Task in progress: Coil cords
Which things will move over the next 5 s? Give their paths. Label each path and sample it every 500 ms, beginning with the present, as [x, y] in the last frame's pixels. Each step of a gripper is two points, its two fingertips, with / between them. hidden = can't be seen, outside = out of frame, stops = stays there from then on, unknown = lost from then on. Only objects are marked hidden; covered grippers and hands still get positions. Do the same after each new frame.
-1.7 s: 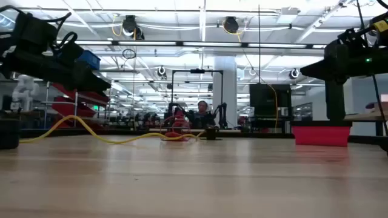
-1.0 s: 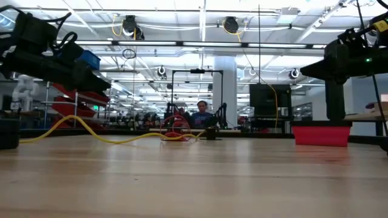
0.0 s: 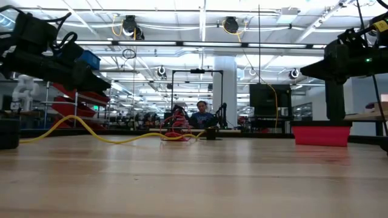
robot's right gripper: [300, 71]/[301, 73] [300, 71]/[301, 73] [300, 71]/[301, 73] [300, 71]/[301, 73] [300, 71]/[301, 73] [300, 71]/[301, 73] [300, 68]/[302, 67] [300, 67]/[302, 67] [301, 63]/[302, 67] outside outside

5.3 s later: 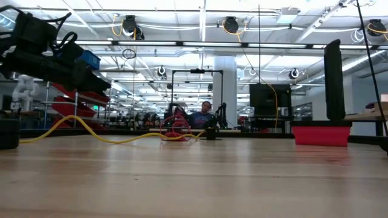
robot's left gripper: [107, 90]/[111, 89] [107, 90]/[111, 89] [107, 90]/[111, 89] [107, 90]/[111, 89] [107, 90]/[111, 89] [107, 90]/[111, 89] [107, 90]/[111, 89] [107, 90]/[111, 89] [109, 80]/[113, 76] [110, 80]/[114, 73] [115, 55]/[116, 46]
robot's right gripper: outside outside [234, 38]/[235, 43] [240, 94]/[241, 98] [208, 101]/[207, 105] [198, 6]/[196, 10] outside [211, 14]/[209, 19] [258, 52]/[255, 56] [286, 106]/[282, 108] [229, 93]/[225, 96]

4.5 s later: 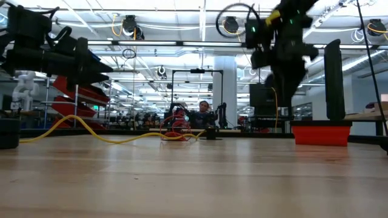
black spool: [211, 134] [211, 134] [211, 134] [211, 134] [211, 134] [211, 134] [207, 133] [204, 124] [202, 93] [207, 34] [214, 8]
yellow cord: [109, 141] [109, 141] [109, 141] [109, 141] [109, 141] [109, 141] [108, 140] [106, 140] [107, 140] [114, 120] [116, 99]
robot's left gripper: [110, 80]/[114, 73] [115, 55]/[116, 46] [125, 78]/[122, 71] [145, 92]/[146, 92] [175, 110]/[178, 113] [202, 117]/[205, 124] [212, 121]/[214, 130] [209, 121]/[209, 122] [202, 82]/[202, 82] [204, 23]/[204, 23] outside
robot's right gripper: [286, 106]/[282, 108] [229, 93]/[225, 96] [213, 35]/[210, 38] [207, 37]/[204, 41] [208, 51]/[205, 55] [209, 57]/[206, 60] [211, 60]/[208, 64] [210, 58]/[207, 63] [226, 58]/[224, 62] [213, 45]/[212, 50] [196, 36]/[197, 41]

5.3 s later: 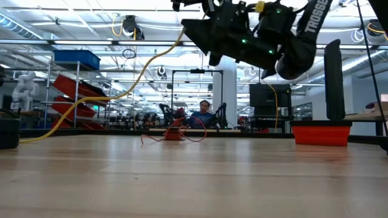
black spool: [215, 7] [213, 7] [190, 44] [192, 54] [204, 41] [202, 28] [193, 18] [185, 9] [188, 4] [200, 4] [203, 12]
yellow cord: [116, 97] [121, 110] [116, 99] [116, 98] [118, 96] [117, 90] [117, 82] [116, 74] [119, 79] [125, 92] [132, 105]
robot's left gripper: outside [210, 2]/[210, 2] [182, 37]/[182, 37] [196, 48]/[196, 48] [205, 36]/[205, 36] [210, 18]/[210, 18] outside outside outside outside [191, 3]/[191, 3]
robot's right gripper: [183, 24]/[184, 30] [179, 45]/[179, 45] [193, 50]/[193, 50] [183, 42]/[183, 42] [190, 42]/[190, 42] [186, 41]/[188, 42] [183, 27]/[185, 29] [181, 17]/[182, 20] [164, 24]/[166, 28] [165, 31]/[165, 31] [171, 62]/[171, 62]

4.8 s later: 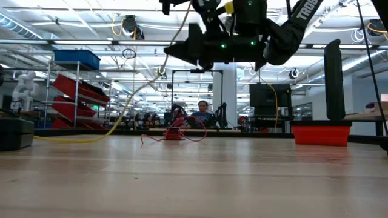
black spool: [206, 3] [197, 25] [188, 46] [179, 68] [198, 52] [204, 41] [201, 27] [202, 21] [202, 18] [199, 21] [184, 44]
yellow cord: [129, 101] [135, 112] [141, 123] [147, 134] [155, 135] [156, 132] [164, 127] [185, 124] stops
robot's left gripper: outside [180, 22]/[180, 22] [170, 42]/[170, 42] [182, 60]/[182, 60] [196, 45]/[196, 45] [202, 38]/[202, 38] [198, 23]/[198, 23] [199, 19]/[199, 19] [199, 14]/[199, 14] [199, 18]/[199, 18] [183, 41]/[183, 41]
robot's right gripper: [167, 52]/[167, 52] [179, 63]/[179, 63] [190, 55]/[190, 55] [188, 49]/[188, 49] [190, 45]/[190, 45] [189, 45]/[189, 45] [184, 51]/[185, 51] [186, 58]/[187, 58] [188, 69]/[189, 69] [188, 78]/[189, 78] [196, 84]/[196, 84]

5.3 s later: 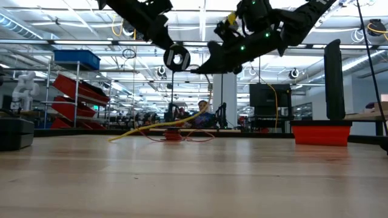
black spool: [177, 59] [183, 75] [200, 62] [202, 53] [194, 47] [189, 45] [189, 50] [189, 59] [190, 64] [195, 60] [199, 55]
yellow cord: [189, 119] [183, 108] [179, 111] [181, 115] [182, 113] [182, 109] [179, 104] [175, 97] [172, 92] [174, 94] [177, 96]
robot's left gripper: [177, 54]/[177, 54] [184, 69]/[184, 69] [198, 55]/[198, 55] [202, 45]/[202, 45] [189, 40]/[189, 40] [187, 42]/[187, 42] [184, 48]/[184, 48] [180, 62]/[180, 62] [190, 57]/[190, 57] [193, 54]/[193, 54] [196, 51]/[196, 51]
robot's right gripper: [197, 71]/[197, 71] [193, 53]/[193, 53] [191, 58]/[191, 58] [193, 65]/[193, 65] [193, 78]/[194, 78] [192, 86]/[193, 85] [198, 83]/[199, 83] [200, 59]/[200, 59] [192, 47]/[192, 47] [187, 56]/[187, 56] [189, 60]/[189, 60]

